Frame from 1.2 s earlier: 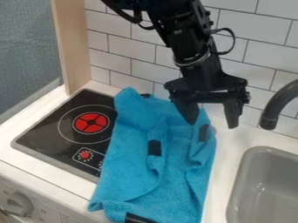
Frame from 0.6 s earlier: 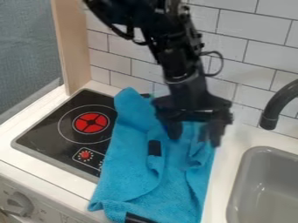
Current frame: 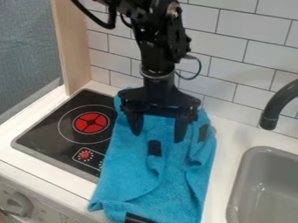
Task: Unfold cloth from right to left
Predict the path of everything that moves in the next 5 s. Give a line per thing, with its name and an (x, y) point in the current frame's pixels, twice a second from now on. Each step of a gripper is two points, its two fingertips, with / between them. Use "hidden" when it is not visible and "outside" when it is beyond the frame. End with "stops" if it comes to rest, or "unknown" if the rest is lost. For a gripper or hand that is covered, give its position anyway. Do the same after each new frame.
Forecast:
blue cloth: (156, 161) (156, 161) (157, 161) (157, 161) (156, 161) (156, 160) (141, 155) (121, 150) (104, 147) (98, 147) (98, 148)
black robot gripper: (137, 135)/(178, 142) (130, 145)/(168, 149) (138, 147)/(166, 150) (146, 149)/(164, 151) (143, 143)/(156, 144) (131, 132)/(143, 132) (82, 118)/(92, 117) (41, 115)/(51, 113) (17, 119)/(28, 118) (4, 123)/(29, 119) (0, 119)/(32, 113)

